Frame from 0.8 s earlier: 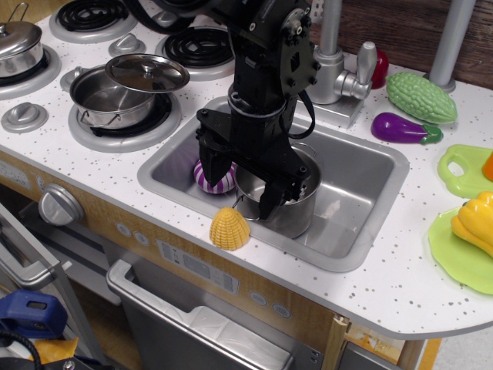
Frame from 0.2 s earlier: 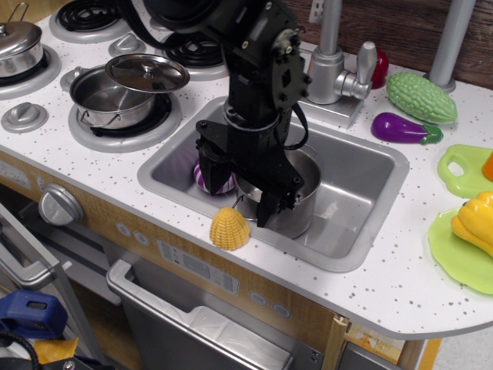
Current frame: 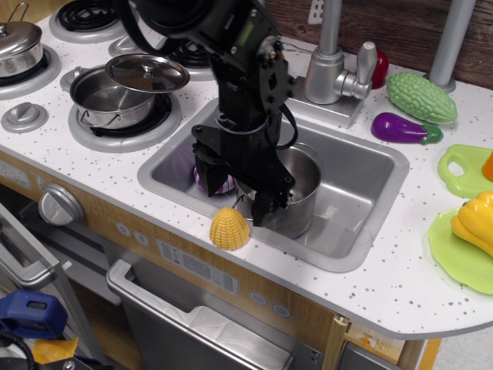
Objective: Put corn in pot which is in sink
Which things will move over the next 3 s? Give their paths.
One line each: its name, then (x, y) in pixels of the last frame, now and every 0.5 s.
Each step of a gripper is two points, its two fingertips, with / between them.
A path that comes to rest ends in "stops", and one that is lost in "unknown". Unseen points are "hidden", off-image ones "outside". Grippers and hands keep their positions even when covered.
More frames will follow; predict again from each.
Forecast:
yellow toy corn: (230, 229) (230, 229) (230, 229) (230, 228) (246, 190) (259, 174) (267, 180)
black robot gripper: (210, 196)/(257, 226) (208, 206)/(256, 234) (204, 217)/(250, 243) (205, 224)/(240, 243) (224, 186)/(256, 202) (238, 170)/(269, 186) (246, 175)/(275, 193)

